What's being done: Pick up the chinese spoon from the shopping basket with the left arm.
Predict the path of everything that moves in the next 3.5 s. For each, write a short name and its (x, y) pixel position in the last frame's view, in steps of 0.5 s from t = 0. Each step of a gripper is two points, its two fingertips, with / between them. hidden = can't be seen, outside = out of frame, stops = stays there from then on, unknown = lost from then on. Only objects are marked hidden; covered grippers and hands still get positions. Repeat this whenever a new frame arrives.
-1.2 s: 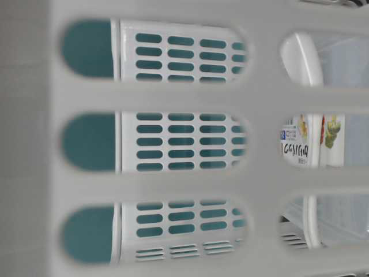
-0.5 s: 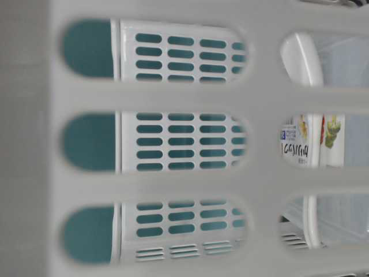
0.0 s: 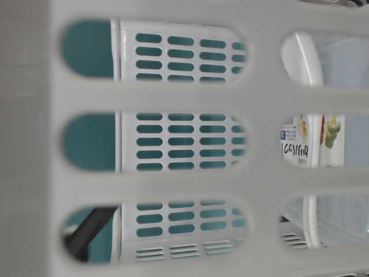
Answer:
white chinese spoon: (307, 130) (310, 130) (314, 130) (241, 133) (85, 137) hidden hidden hidden
black robot gripper: outside outside outside (261, 129)/(252, 123) (100, 120)/(92, 115) outside outside outside

